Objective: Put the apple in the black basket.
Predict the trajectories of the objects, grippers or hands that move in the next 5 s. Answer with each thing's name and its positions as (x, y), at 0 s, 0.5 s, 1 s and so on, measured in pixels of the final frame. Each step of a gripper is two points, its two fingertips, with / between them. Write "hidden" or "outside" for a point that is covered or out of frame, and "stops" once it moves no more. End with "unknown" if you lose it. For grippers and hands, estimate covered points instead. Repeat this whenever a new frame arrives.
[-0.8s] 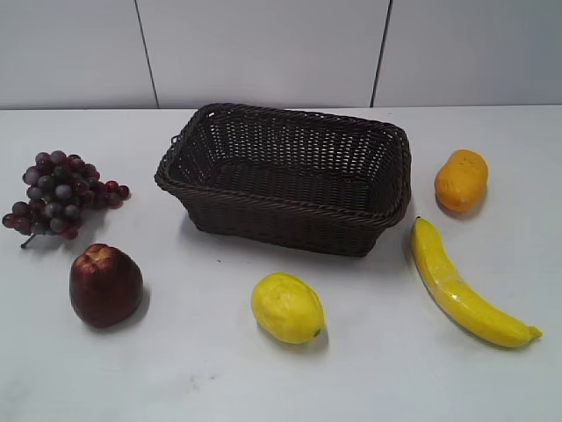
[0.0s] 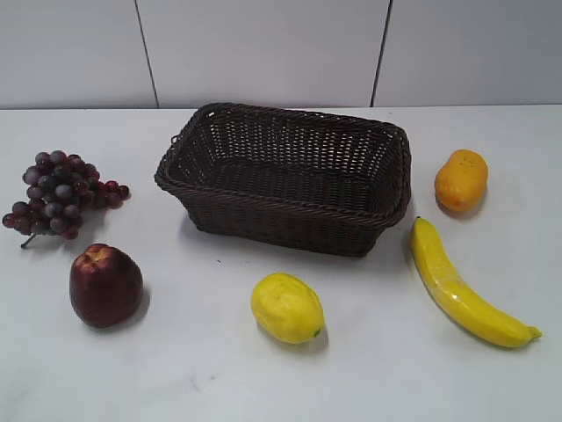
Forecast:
dark red apple: (106, 286) (106, 286) (110, 261) (115, 229) (164, 107) (251, 127) (275, 166) (277, 171) stops
robot's left gripper: outside outside (82, 228)/(125, 244) (99, 257)/(137, 273) (142, 64)/(184, 72) (255, 98)/(291, 107) (261, 151)/(298, 162) (249, 85)/(290, 100) outside outside outside

